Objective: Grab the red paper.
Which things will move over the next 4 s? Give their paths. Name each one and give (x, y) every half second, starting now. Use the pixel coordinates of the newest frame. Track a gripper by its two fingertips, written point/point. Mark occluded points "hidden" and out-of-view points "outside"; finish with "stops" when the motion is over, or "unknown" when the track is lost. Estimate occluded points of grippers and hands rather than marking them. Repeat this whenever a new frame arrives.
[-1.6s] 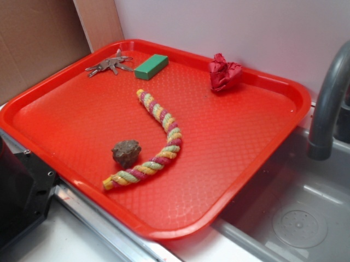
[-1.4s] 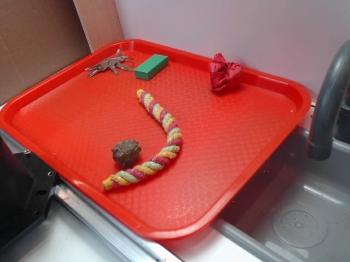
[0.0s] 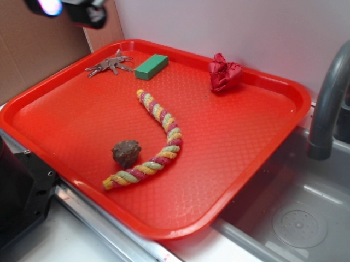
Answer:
crumpled red paper: (224, 74) (224, 74) (224, 74) (224, 74) (224, 74) (221, 72) (208, 61) (195, 50) (170, 29)
robot's right gripper: (66, 15)/(101, 23) (109, 34)/(145, 42) (123, 40)/(158, 49) (177, 55)/(211, 70) (202, 69)/(236, 79) (214, 83)/(245, 92) (223, 82)/(243, 89) (204, 65)/(224, 71) (171, 12)/(193, 15)

